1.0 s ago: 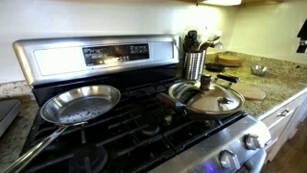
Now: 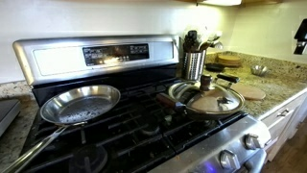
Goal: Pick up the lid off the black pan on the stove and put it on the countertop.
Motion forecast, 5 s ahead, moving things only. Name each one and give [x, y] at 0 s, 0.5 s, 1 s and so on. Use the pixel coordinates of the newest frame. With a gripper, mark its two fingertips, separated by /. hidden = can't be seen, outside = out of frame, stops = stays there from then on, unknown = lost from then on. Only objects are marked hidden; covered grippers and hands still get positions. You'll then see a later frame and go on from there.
steel pan lid with knob: [207, 97] [207, 97] [207, 97] [207, 97] [207, 97] [207, 97] [207, 97] [207, 97] [207, 95] [207, 92] [208, 89]
gripper: outside/[299, 55] [290, 58]/[276, 59] [256, 62]/[243, 63] [249, 64]/[237, 65] [243, 62]/[231, 63] [227, 68]/[214, 68] [217, 75]/[204, 76] [214, 77]/[201, 78] [209, 83]/[199, 84] [205, 83]/[198, 84] [206, 78]/[200, 80]

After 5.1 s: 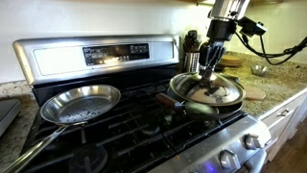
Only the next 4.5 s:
steel pan lid with knob: [208, 88] [219, 74] [231, 61] [240, 61] [246, 70] [249, 78] [250, 87] [249, 90] [246, 91] [244, 92]
gripper: [207, 74]/[201, 75] [214, 58]/[208, 59] [232, 47]/[226, 48] [246, 50]/[239, 50] [250, 61]/[242, 61] [253, 72]/[245, 71] [253, 78]/[245, 77] [254, 83]/[246, 81] [250, 79]/[242, 77] [248, 84]/[240, 82]

